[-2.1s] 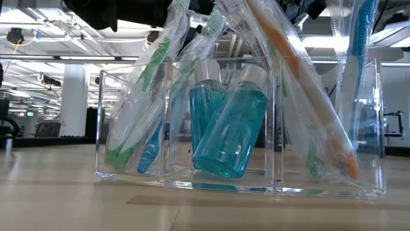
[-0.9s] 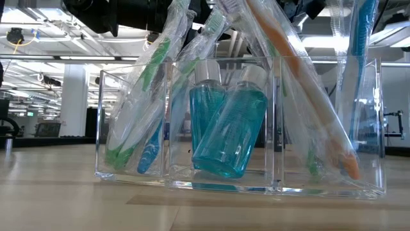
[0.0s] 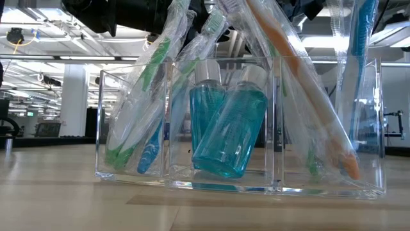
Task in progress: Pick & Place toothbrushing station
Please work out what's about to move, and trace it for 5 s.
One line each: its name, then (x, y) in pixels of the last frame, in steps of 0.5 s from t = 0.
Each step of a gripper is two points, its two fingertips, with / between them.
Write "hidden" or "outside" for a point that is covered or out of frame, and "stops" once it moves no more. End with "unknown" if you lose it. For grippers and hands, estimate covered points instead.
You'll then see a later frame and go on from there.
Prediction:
wrapped blue and white toothbrush: hidden hidden hidden hidden hidden hidden hidden hidden (140, 12) (133, 12) (129, 13)
robot's left gripper: (228, 33)/(228, 37) (226, 36)/(226, 39) (222, 44)/(222, 47) (219, 46)/(220, 48) (216, 50)/(217, 51) (205, 40)/(206, 39) (188, 35)/(188, 32) (175, 17)/(174, 12) outside outside outside
robot's right gripper: (229, 30)/(229, 30) (233, 20)/(232, 31) (244, 5)/(242, 16) (256, 30)/(255, 39) (259, 40)/(259, 48) stops

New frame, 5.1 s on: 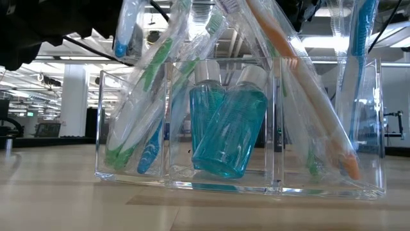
wrapped blue and white toothbrush: (130, 13) (123, 12) (138, 19) (143, 29) (143, 39) (141, 56) (141, 52) (139, 55) (139, 66) stops
robot's left gripper: outside outside outside outside (177, 0)/outside (183, 46)/(182, 42) (183, 28)/(180, 22) (184, 2)/outside (182, 25)/(179, 20) (182, 35)/(180, 32) (185, 27)/(179, 13)

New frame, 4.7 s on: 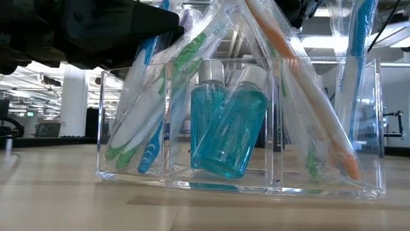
wrapped blue and white toothbrush: (140, 64) (140, 63) (143, 62) (145, 67) (147, 76) (147, 78) (147, 79) (138, 77) (140, 78) (143, 79) (144, 79)
robot's left gripper: (184, 34)/(180, 26) (186, 10)/outside outside outside (176, 26)/(175, 25) (175, 34)/(174, 31) (175, 42)/(172, 35) (175, 16)/(170, 2) outside outside outside
robot's right gripper: (258, 38)/(257, 46) (258, 38)/(257, 46) (257, 37)/(256, 45) (257, 37)/(256, 45) (257, 37)/(256, 45) (257, 37)/(256, 45) (257, 37)/(256, 45) (256, 39)/(255, 46) (249, 33)/(248, 40) (233, 21)/(232, 27) (228, 32)/(227, 37)

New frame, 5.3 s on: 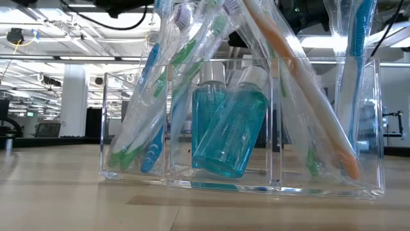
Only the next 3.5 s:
robot's left gripper: outside (131, 14)/(130, 9) (131, 32)/(130, 28) (127, 46)/(126, 42) (121, 51)/(120, 47) (111, 60)/(109, 56) (109, 53)/(106, 48) (109, 53)/(106, 49)
robot's right gripper: (229, 39)/(228, 44) (231, 46)/(230, 50) (255, 36)/(254, 41) (282, 41)/(280, 46) (285, 47)/(283, 51) (291, 46)/(287, 51) (297, 44)/(294, 48) (316, 49)/(312, 53)

